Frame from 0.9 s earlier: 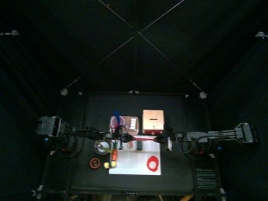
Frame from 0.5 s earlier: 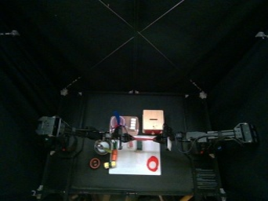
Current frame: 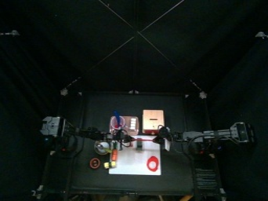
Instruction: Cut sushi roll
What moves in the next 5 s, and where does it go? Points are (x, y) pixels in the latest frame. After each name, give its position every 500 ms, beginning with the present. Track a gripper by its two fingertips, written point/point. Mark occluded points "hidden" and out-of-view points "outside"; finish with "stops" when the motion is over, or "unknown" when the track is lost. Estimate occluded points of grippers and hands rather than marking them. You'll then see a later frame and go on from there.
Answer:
red plastic knife: (144, 140) (143, 140) (143, 140) (143, 141) (142, 142) (141, 143) (141, 144) (141, 146) (141, 147) (141, 149) (141, 150)
dark green sushi roll piece: (139, 149) (139, 149) (139, 149) (139, 149) (139, 150) (139, 151) (139, 152) (139, 153) stops
robot's left gripper: (134, 138)/(134, 141) (134, 139)/(134, 141) (134, 139)/(134, 141) (134, 139)/(134, 142) (133, 141)/(133, 143) (133, 141)/(133, 143) (131, 144)/(131, 146) (132, 144)/(132, 146) (133, 148)/(132, 150) (132, 150)/(132, 152) (131, 150)/(131, 152)
robot's right gripper: (154, 141)/(154, 141) (152, 141)/(153, 140) (152, 140)/(152, 140) (152, 141)/(152, 141) (151, 143)/(151, 143) (151, 144)/(151, 144) (150, 147)/(150, 147) (151, 147)/(151, 146) (152, 148)/(152, 148) (152, 151)/(152, 150) (151, 152)/(151, 152)

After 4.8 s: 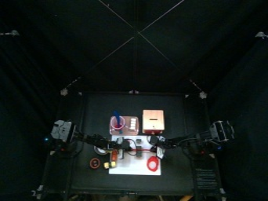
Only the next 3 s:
red plastic knife: (141, 150) (141, 151) (141, 153) (142, 154) (141, 156) (139, 156) (140, 158)
robot's left gripper: (132, 150)/(132, 152) (131, 152)/(131, 154) (132, 151)/(132, 154) (132, 154)/(132, 156) (131, 155)/(131, 157) stops
robot's right gripper: (151, 151)/(151, 150) (150, 155)/(150, 154) (151, 154)/(152, 153) (153, 157)/(153, 156) (152, 158)/(152, 157) (151, 159)/(151, 159) (150, 161)/(151, 160)

